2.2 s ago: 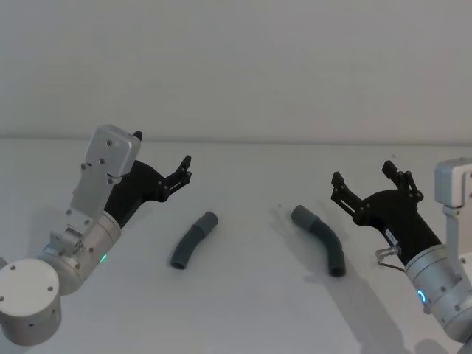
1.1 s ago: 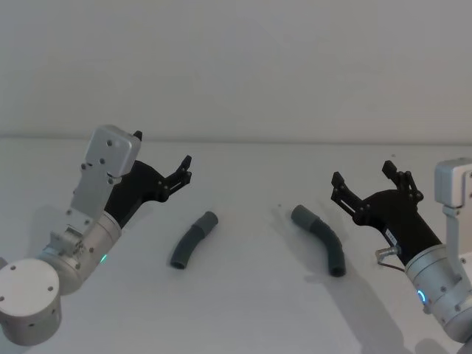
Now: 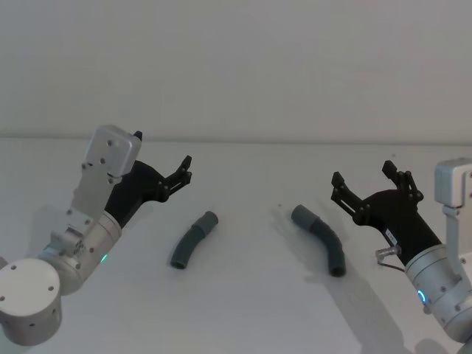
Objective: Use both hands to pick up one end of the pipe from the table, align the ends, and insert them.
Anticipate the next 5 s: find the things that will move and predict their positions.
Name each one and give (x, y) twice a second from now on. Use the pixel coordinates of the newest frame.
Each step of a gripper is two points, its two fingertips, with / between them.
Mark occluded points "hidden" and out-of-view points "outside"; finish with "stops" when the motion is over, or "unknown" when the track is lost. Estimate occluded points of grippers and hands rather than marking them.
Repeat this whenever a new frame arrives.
robot's left gripper: (142, 135)/(188, 160) (151, 149)/(195, 173) (168, 170)/(209, 196) (178, 186)/(218, 213) (177, 200)/(218, 225) (175, 211)/(216, 235) (175, 219)/(216, 243) (179, 218)/(218, 242) (181, 219)/(221, 242) (184, 219)/(223, 241) (187, 220)/(223, 239)
robot's right gripper: (337, 173)/(387, 161) (330, 182)/(378, 168) (318, 211)/(362, 193) (317, 229)/(359, 209) (317, 233)/(359, 213) stops

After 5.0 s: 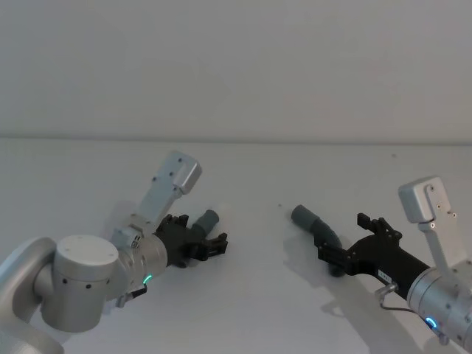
robot's left gripper: (187, 220)/(223, 239) (197, 224)/(215, 234) stops
robot's right gripper: (317, 235)/(359, 215) (317, 235)/(359, 214) (317, 235)/(359, 215) (317, 235)/(359, 214) (317, 235)/(359, 215) (323, 239)/(365, 218) (322, 242)/(363, 221) (312, 239)/(352, 219) (306, 239)/(345, 221) (300, 238)/(340, 222) (299, 237)/(339, 222)

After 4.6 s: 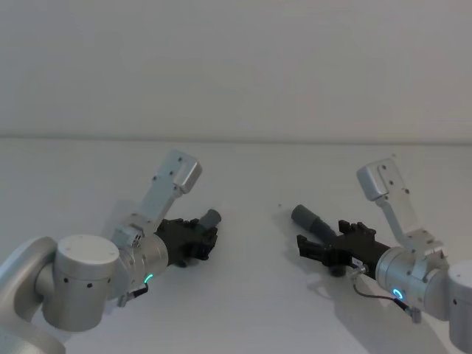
gray hose with white connector: (201, 233) (201, 233) (201, 233) (201, 233) (201, 233) (201, 233) (201, 233) (202, 232) (208, 218) (218, 203) (226, 203)
gray hose with wide socket: (323, 235) (323, 235) (323, 235) (322, 236) (321, 236) (320, 237) (320, 237) (319, 236) (326, 221) (337, 206) (344, 205)
robot's left gripper: (199, 226)/(213, 233) (199, 226)/(213, 233) (199, 226)/(213, 233) (199, 226)/(213, 233) (199, 226)/(213, 233) (199, 226)/(213, 233) (199, 226)/(213, 233) (200, 225)/(214, 233) (208, 209)/(221, 218) (220, 190)/(233, 202) (231, 192)/(242, 206)
robot's right gripper: (300, 238)/(340, 222) (299, 237)/(339, 222) (299, 238)/(339, 224) (302, 238)/(336, 225) (312, 234)/(327, 229) (317, 233)/(323, 231) (317, 233)/(324, 231) (317, 232)/(323, 230) (323, 217)/(329, 214) (335, 202)/(341, 197) (341, 202)/(346, 195)

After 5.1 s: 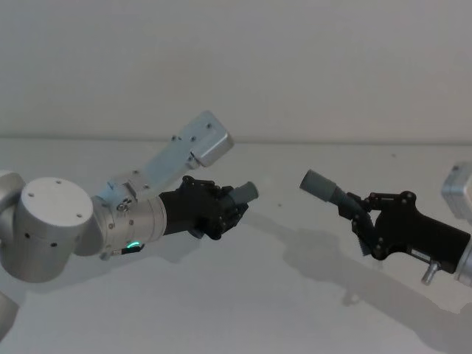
gray hose with white connector: (228, 204) (228, 214) (230, 223) (234, 234) (234, 239) (232, 237) (238, 240) (242, 242) (246, 244) (248, 245) (249, 246)
gray hose with wide socket: (345, 206) (343, 225) (342, 236) (341, 238) (340, 235) (345, 237) (347, 240) (348, 245) (349, 247) (349, 248) (347, 251)
robot's left gripper: (232, 194)/(243, 209) (234, 204)/(243, 220) (235, 214)/(242, 231) (240, 226)/(246, 244) (241, 231)/(246, 250) (239, 230)/(245, 248) (245, 233)/(251, 251) (248, 236)/(254, 254) (252, 238)/(257, 257) (254, 239)/(260, 257) (256, 240)/(261, 258)
robot's right gripper: (341, 205)/(346, 198) (341, 224)/(344, 216) (340, 240)/(342, 231) (338, 240)/(340, 231) (338, 237)/(340, 229) (342, 239)/(344, 230) (345, 241)/(348, 233) (345, 248)/(347, 239) (346, 250)/(348, 241) (346, 251)/(348, 242) (343, 255)/(345, 246)

